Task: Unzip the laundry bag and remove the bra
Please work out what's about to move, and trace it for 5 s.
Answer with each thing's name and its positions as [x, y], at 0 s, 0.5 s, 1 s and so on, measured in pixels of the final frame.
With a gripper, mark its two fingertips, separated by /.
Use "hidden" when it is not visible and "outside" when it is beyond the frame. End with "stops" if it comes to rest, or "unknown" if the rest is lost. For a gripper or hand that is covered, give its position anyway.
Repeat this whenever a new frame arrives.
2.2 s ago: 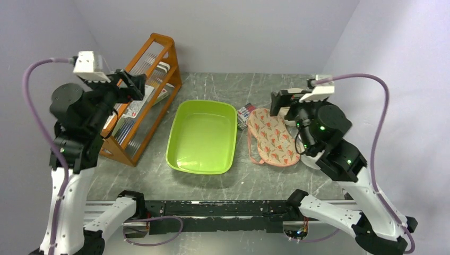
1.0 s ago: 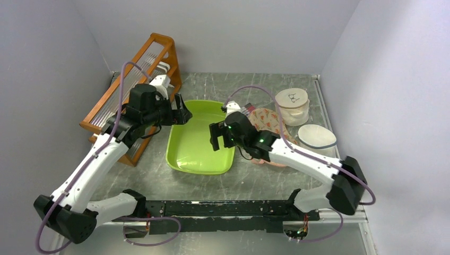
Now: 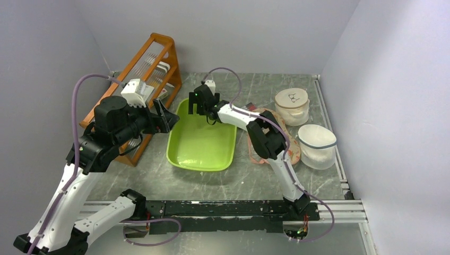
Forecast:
green plastic tub: [202, 135] [204, 118] [204, 115] [204, 115] [204, 115] [204, 115] [204, 115] [203, 110] [203, 104] stops
peach patterned laundry bag: [273, 137] [273, 137] [273, 137] [273, 137] [272, 137] [271, 137] [269, 138] [262, 139] [248, 140] [236, 150] [236, 153]
robot's left gripper: [161, 116]/[179, 117] [160, 119]/[178, 118] [166, 125]/[183, 125] [171, 121]/[188, 123] [172, 123]/[189, 124] [188, 132]/[202, 131] [221, 157]/[235, 160] [217, 149]/[233, 151] [206, 133]/[221, 136] [208, 152]/[221, 154] [208, 155]/[222, 154]
robot's right gripper: [191, 109]/[209, 109] [193, 88]/[210, 90] [204, 94]/[223, 92] [251, 127]/[270, 129] [253, 130]/[269, 131] [255, 138]/[269, 139] [257, 139]/[261, 139] [255, 137]/[255, 137] [245, 136]/[246, 136] [226, 148]/[229, 147] [242, 132]/[253, 132]

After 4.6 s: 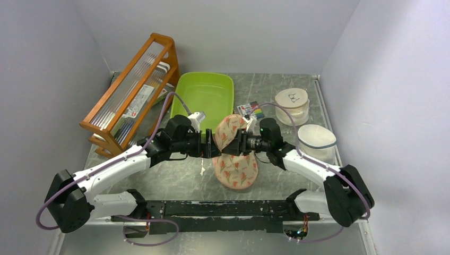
peach patterned laundry bag: [235, 152] [236, 153] [238, 154] [232, 156] [222, 161] [221, 161] [220, 161] [212, 162] [202, 164] [198, 163] [196, 164]
robot's left gripper: [207, 152]/[221, 154] [210, 156]/[224, 155] [223, 162]/[239, 164] [211, 158]/[226, 160] [210, 159]/[226, 163] [232, 155]/[248, 164] [241, 153]/[252, 167] [235, 160]/[237, 162] [220, 158]/[220, 158] [216, 157]/[216, 157] [215, 158]/[215, 158]
robot's right gripper: [222, 150]/[226, 150] [249, 132]/[259, 133] [252, 152]/[260, 156] [228, 170]/[234, 171] [238, 148]/[248, 150] [263, 137]/[274, 141] [267, 142]/[277, 147] [261, 147]/[271, 151] [237, 163]/[241, 161] [226, 163]/[229, 161] [223, 162]/[224, 161]

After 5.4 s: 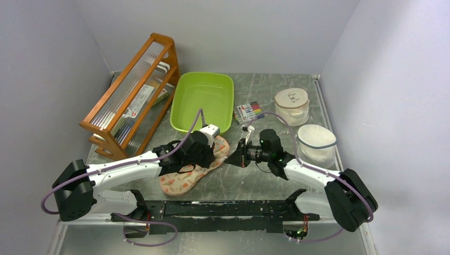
peach patterned laundry bag: [195, 166] [193, 170] [199, 170] [203, 168] [208, 167] [218, 157] [230, 150] [237, 149] [235, 150] [233, 153] [227, 152]
robot's left gripper: [214, 158]/[214, 158] [214, 162]/[214, 162] [218, 157]/[229, 163] [234, 159]/[238, 161] [234, 158]/[234, 158] [236, 157]/[236, 157] [244, 147]/[244, 147] [224, 148]/[231, 155] [234, 152]/[244, 165] [235, 158]/[237, 159] [218, 156]/[218, 156]
robot's right gripper: [225, 161]/[225, 160] [231, 154]/[232, 154] [235, 154]/[235, 154] [238, 156]/[238, 156] [241, 152]/[241, 151] [249, 143]/[249, 143] [264, 140]/[265, 140] [254, 149]/[254, 149] [247, 157]/[247, 157] [244, 161]/[244, 161] [245, 161]/[246, 161]

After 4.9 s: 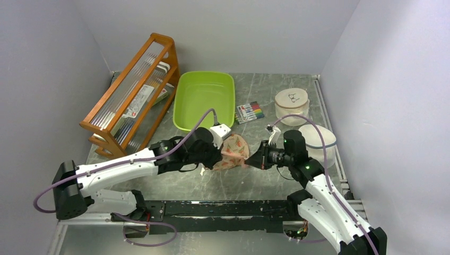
peach patterned laundry bag: [228, 152] [222, 154] [218, 159] [214, 167] [214, 167] [212, 161] [213, 157] [210, 162] [209, 163] stops
black bra: hidden hidden hidden [214, 171] [213, 171] [209, 165] hidden [207, 166] stops
robot's left gripper: [221, 157]/[221, 157] [205, 157]/[205, 157] [201, 148]/[217, 156] [211, 161]/[226, 169] [216, 168]/[220, 170] [209, 162]/[209, 162] [204, 161]/[205, 162] [203, 158]/[220, 168] [227, 149]/[240, 157] [234, 154]/[237, 156] [226, 155]/[226, 155]
robot's right gripper: [245, 162]/[246, 162] [240, 161]/[240, 161] [229, 168]/[230, 168] [225, 166]/[225, 166] [226, 167]/[226, 166] [236, 160]/[237, 160] [244, 151]/[245, 151] [240, 153]/[241, 152] stops

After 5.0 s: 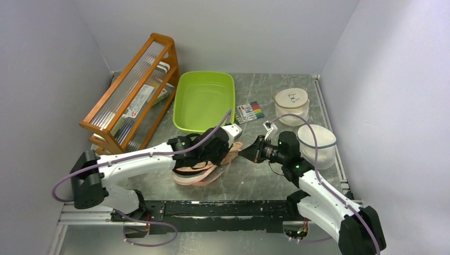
peach patterned laundry bag: [207, 163] [203, 158] [203, 158] [203, 156] [204, 154] [219, 150] [226, 162] [235, 177] stops
robot's left gripper: [225, 154]/[225, 154] [215, 149]/[215, 149] [212, 145]/[212, 145] [212, 144]/[212, 144] [216, 141]/[216, 141] [222, 138]/[222, 138] [251, 154]/[254, 157] [239, 158]/[251, 176] [190, 135]/[207, 140] [180, 140]/[198, 144] [164, 132]/[183, 135]
robot's right gripper: [239, 153]/[239, 153] [238, 151]/[238, 151] [240, 150]/[240, 150] [238, 150]/[238, 150] [236, 150]/[237, 150] [248, 138]/[257, 139] [285, 119]/[299, 124] [280, 123]/[296, 126] [254, 129]/[274, 125] [219, 162]/[233, 145] [217, 195]/[226, 174]

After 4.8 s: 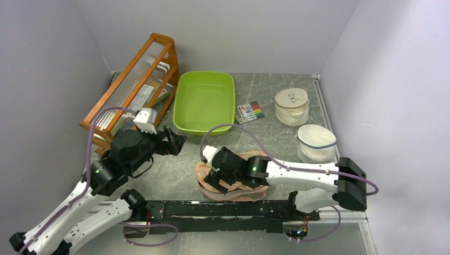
peach patterned laundry bag: [235, 176] [235, 176] [235, 175] [235, 173] [234, 167] [234, 164] [234, 164] [234, 163] [233, 161] [233, 160] [230, 153]
black bra: hidden hidden hidden hidden [233, 175] [233, 175] [233, 175] [233, 175] [233, 175] [233, 175] [230, 167]
robot's left gripper: [168, 132]/[186, 136] [165, 134]/[183, 136] [166, 135]/[184, 137] [167, 136]/[186, 138] [170, 140]/[188, 141] [172, 142]/[190, 143] [172, 141]/[190, 142] [178, 144]/[195, 145] [183, 147]/[200, 147] [184, 146]/[200, 146] [179, 142]/[196, 142]
robot's right gripper: [217, 184]/[228, 164] [217, 193]/[226, 175] [221, 178]/[228, 168] [220, 153]/[234, 138] [217, 139]/[229, 123] [208, 134]/[220, 116] [206, 126]/[225, 114] [219, 148]/[230, 144] [220, 144]/[224, 143] [218, 139]/[222, 139] [213, 129]/[218, 128]

